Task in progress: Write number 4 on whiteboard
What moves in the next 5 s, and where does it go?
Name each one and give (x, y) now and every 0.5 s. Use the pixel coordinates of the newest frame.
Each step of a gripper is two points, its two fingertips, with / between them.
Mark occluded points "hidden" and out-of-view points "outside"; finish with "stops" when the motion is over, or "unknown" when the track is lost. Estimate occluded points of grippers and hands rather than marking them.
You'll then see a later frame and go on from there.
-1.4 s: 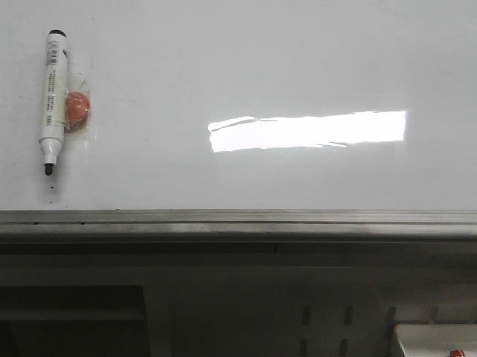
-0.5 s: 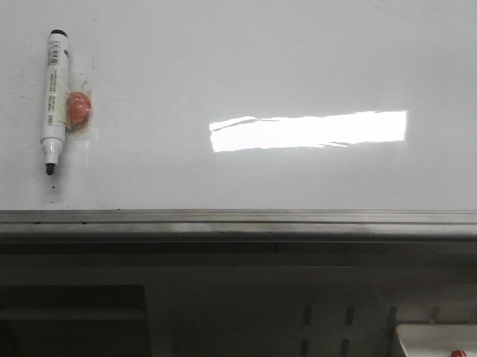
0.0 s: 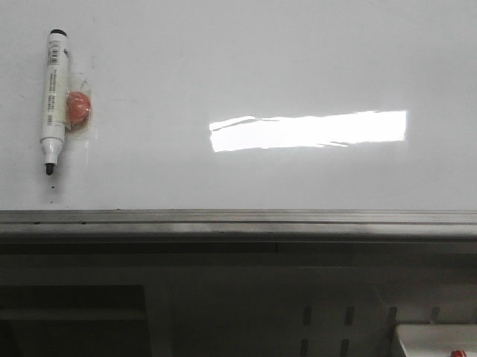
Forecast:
white marker with taped red magnet: (57, 103) (57, 103) (57, 103) (57, 103) (57, 103) (75, 107) (118, 116) (153, 124) (148, 120) (166, 33) (185, 44)
robot's left gripper: outside outside outside outside (37, 103)/(75, 96) (80, 129)/(89, 128) (117, 113)/(122, 122) (135, 150)/(137, 164) (139, 147)/(140, 162) (95, 87)/(112, 118) (19, 30)/(49, 44)
robot's right gripper: outside outside outside outside outside outside outside (237, 34)/(275, 38) (196, 86)/(214, 84) outside outside

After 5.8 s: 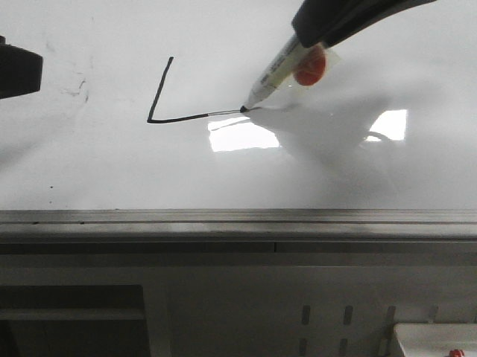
white marker with taped red magnet: (291, 58) (236, 0) (234, 122) (112, 89) (86, 83) (60, 78) (48, 79) (57, 90) (61, 94) stops
robot's left gripper: (18, 32)/(48, 46) (18, 33)/(48, 48) (41, 23)/(66, 50) (109, 95)/(126, 129) (126, 122)/(130, 132) (71, 109)/(79, 104) (71, 124)/(80, 118) (62, 123)/(93, 101) outside outside outside
robot's right gripper: (317, 37)/(327, 38) outside (252, 93)/(262, 92) (143, 46)/(159, 46) (138, 41)/(157, 43) outside outside outside outside outside outside

